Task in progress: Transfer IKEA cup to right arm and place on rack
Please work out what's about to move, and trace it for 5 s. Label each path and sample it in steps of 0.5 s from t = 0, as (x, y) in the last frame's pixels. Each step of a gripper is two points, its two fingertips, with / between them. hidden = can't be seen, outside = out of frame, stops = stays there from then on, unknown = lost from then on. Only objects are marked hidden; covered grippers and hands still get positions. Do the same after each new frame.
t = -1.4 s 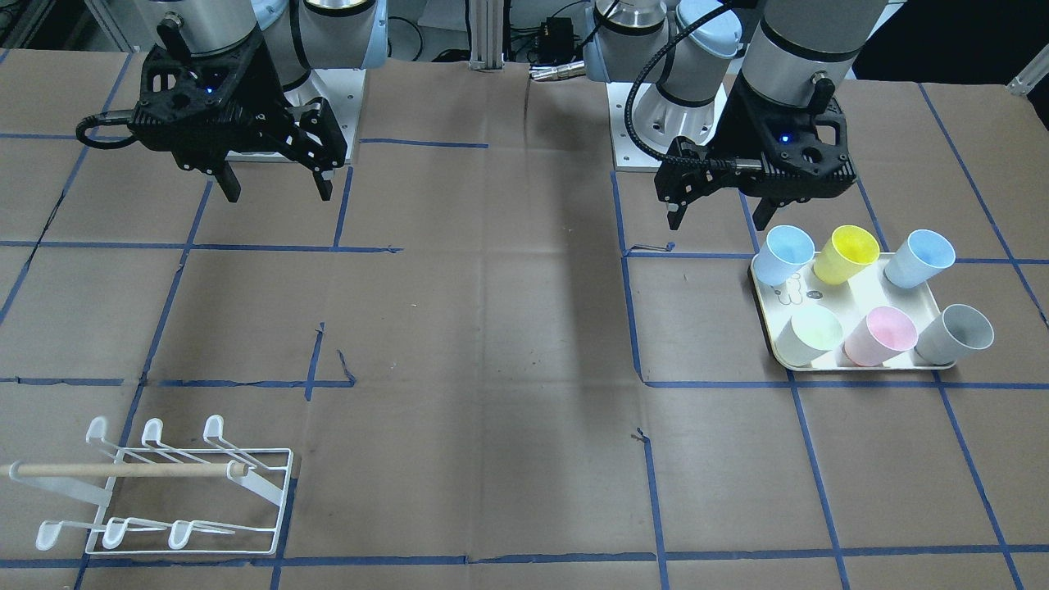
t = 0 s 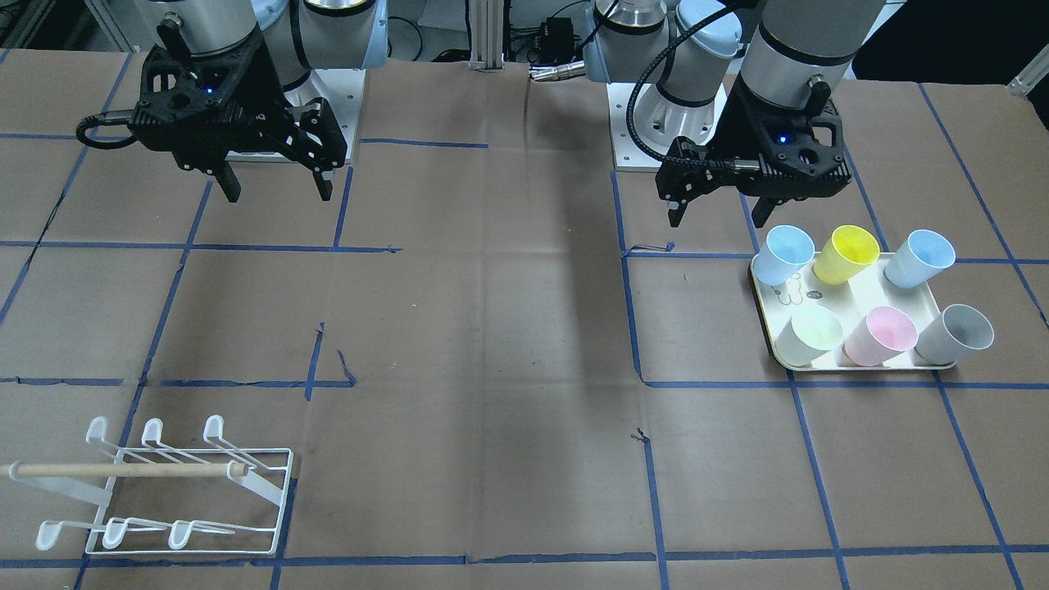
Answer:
white cup: (810, 334) (810, 334) (810, 334) (810, 334) (810, 334) (810, 334) (810, 334) (817, 337) (835, 338) (877, 324) (904, 315)
robot's left gripper: (751, 224)/(675, 224) (784, 230)/(711, 231) (853, 256)/(786, 258) (844, 284)/(780, 283) (824, 298)/(767, 297) (816, 317)/(762, 316) (815, 324)/(761, 323) (800, 329)/(778, 329) (815, 329)/(814, 329) (871, 305)/(869, 305) (888, 302)/(886, 302)
robot's right gripper: (325, 196)/(242, 198) (326, 198)/(244, 199) (327, 198)/(244, 199) (329, 199)/(246, 201) (340, 207)/(258, 210) (398, 217)/(330, 224) (408, 242)/(354, 246) (427, 256)/(391, 267) (435, 274)/(415, 287) (442, 273)/(429, 285) (439, 294)/(431, 298)

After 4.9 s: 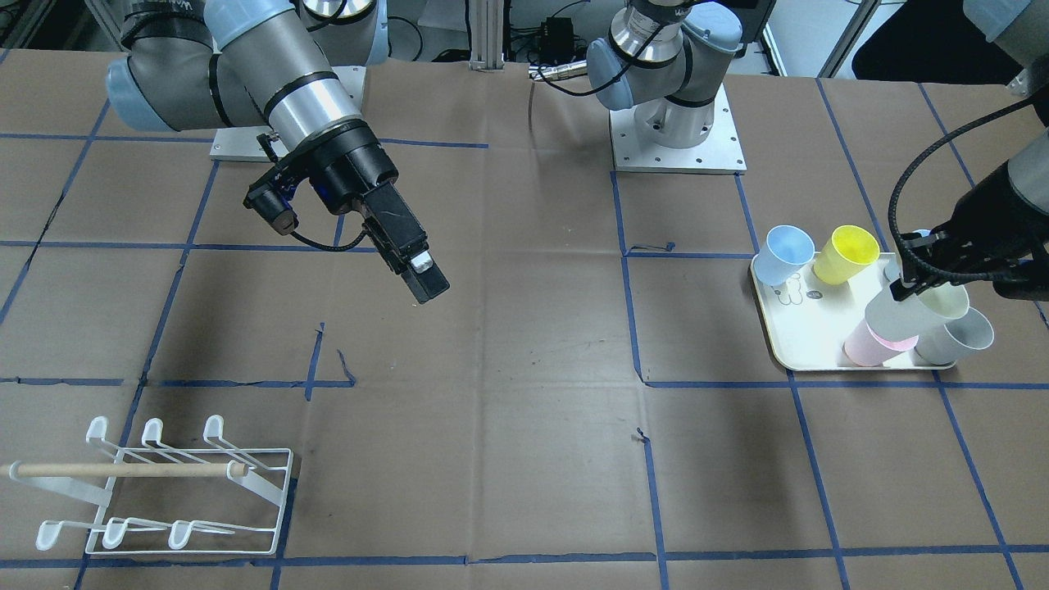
white cup: (913, 311) (851, 335) (790, 359) (729, 378) (674, 353) (620, 328) (573, 308) (552, 307) (531, 307) (516, 307) (516, 307)
robot's left gripper: (893, 298)/(891, 297) (852, 337)/(850, 337) (788, 366)/(786, 364) (708, 328)/(706, 327) (643, 313)/(642, 311) (609, 295)/(608, 293) (573, 269)/(572, 267) (544, 263)/(543, 261) (517, 271)/(516, 269) stops
robot's right gripper: (439, 293)/(430, 298) (439, 301)/(435, 301) (440, 300)/(436, 302) (446, 294)/(441, 299) (449, 292)/(447, 296) (449, 292)/(447, 296) (450, 304)/(448, 305) (459, 308)/(454, 308) (474, 297)/(466, 302) (478, 299)/(470, 303) (497, 302)/(485, 304)

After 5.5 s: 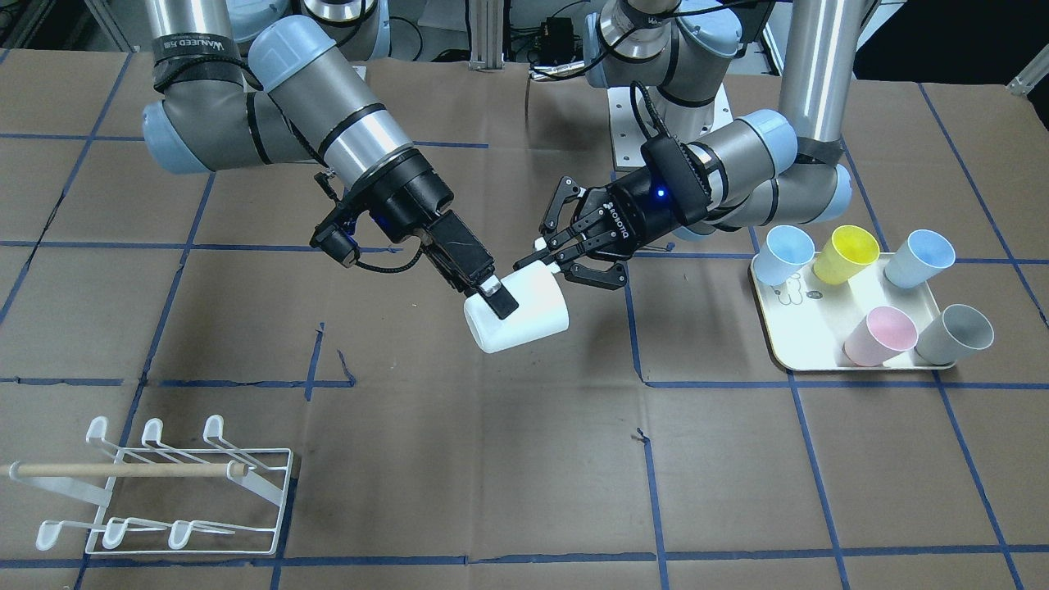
white cup: (516, 308) (516, 308) (516, 308) (516, 308) (517, 308) (519, 307) (520, 306) (520, 307) (509, 317) (448, 368) (363, 427)
robot's left gripper: (517, 274)/(516, 272) (518, 275)/(517, 273) (517, 275)/(516, 273) (517, 274)/(516, 272) (517, 274)/(516, 272) (519, 275)/(515, 268) (531, 292)/(519, 272) (583, 324)/(538, 258) (697, 319)/(651, 245) (762, 354)/(712, 279) (840, 452)/(773, 389)
robot's right gripper: (508, 311)/(494, 311) (518, 320)/(502, 319) (521, 327)/(505, 324) (523, 330)/(508, 327) (524, 332)/(510, 329) (526, 333)/(513, 330) (525, 333)/(513, 330) (526, 332)/(513, 330) (522, 347)/(509, 345) (454, 398)/(427, 407) (333, 485)/(274, 502)

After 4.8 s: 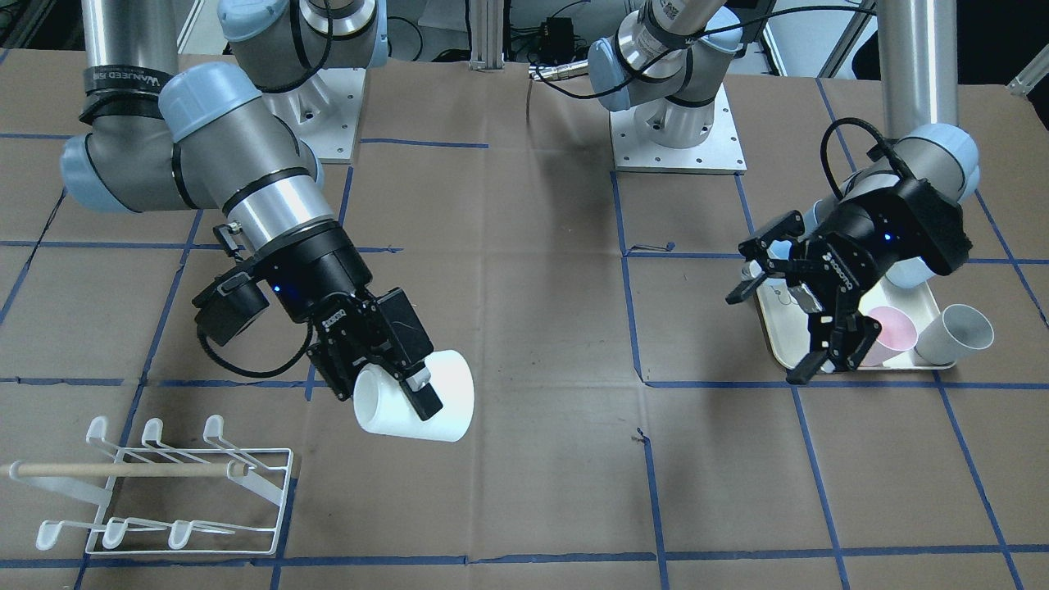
white cup: (413, 397) (299, 468) (184, 539) (123, 575) (143, 559) (164, 544) (187, 549) (190, 541) stops
light blue cup: (782, 256) (782, 256) (782, 256) (782, 256) (782, 256) (782, 256) (782, 256) (782, 256) (786, 259) (789, 261) (832, 258)
robot's left gripper: (817, 411)/(755, 341) (870, 497)/(799, 454) (848, 452)/(775, 455) (827, 331)/(755, 341) (831, 255)/(765, 260) (820, 213)/(762, 214) (797, 220)/(745, 218) (789, 245)/(738, 245) (790, 249)/(741, 250) (780, 252)/(763, 252) (798, 251)/(797, 251)
robot's right gripper: (396, 437)/(351, 453) (248, 558)/(175, 572) outside outside (177, 576)/(108, 586) (196, 560)/(131, 569) (210, 549)/(125, 560) (207, 547)/(115, 561) (303, 496)/(206, 532) (411, 434)/(339, 464) (462, 394)/(424, 406)

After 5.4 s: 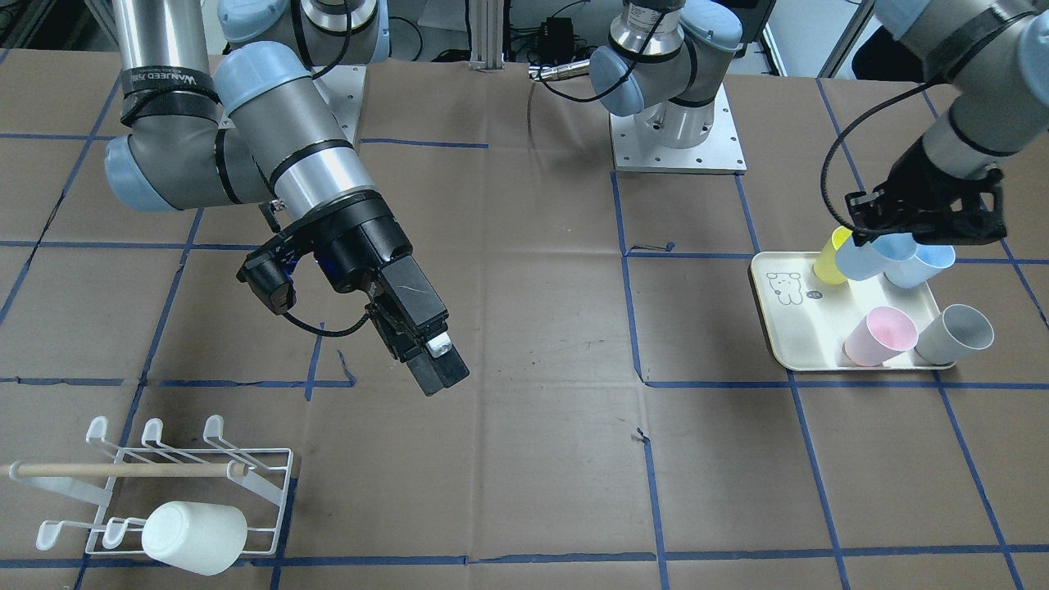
light blue cup: (874, 254) (882, 307) (890, 361) (820, 380) (762, 399) (747, 422) (710, 417) (651, 381) (591, 346) (562, 333) (554, 336)
robot's left gripper: (860, 241)/(858, 241) (902, 273)/(901, 273) (873, 343)/(872, 342) (822, 367)/(821, 366) (741, 343)/(740, 341) (707, 349)/(706, 347) (737, 404)/(735, 402) (653, 357)/(652, 355) (593, 298)/(592, 297) (551, 298)/(550, 296) (546, 302)/(545, 301)
robot's right gripper: (457, 379)/(439, 388) (451, 375)/(438, 385) (449, 368)/(437, 380) (451, 365)/(439, 378) (450, 359)/(439, 371) (446, 358)/(452, 358) (446, 358)/(454, 357) (446, 362)/(453, 361) (441, 366)/(449, 364) (448, 365)/(455, 363) (469, 369)/(471, 365)

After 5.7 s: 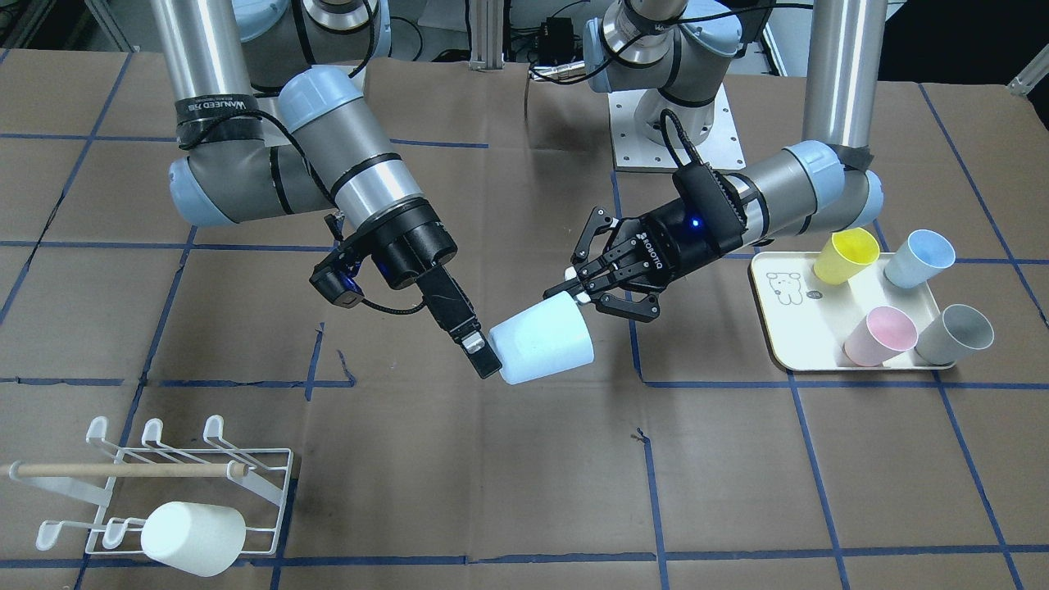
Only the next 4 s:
robot's left gripper: (546, 302)/(545, 301) (546, 302)/(545, 300) (546, 302)/(545, 300) (546, 302)/(545, 300) (546, 301)/(545, 300) (546, 301)/(545, 299) (550, 306)/(543, 292) (572, 331)/(541, 272) (654, 343)/(608, 267)
robot's right gripper: (492, 370)/(491, 367) (512, 368)/(508, 364) (531, 359)/(525, 356) (541, 356)/(534, 353) (542, 360)/(536, 356) (547, 363)/(541, 360) stops

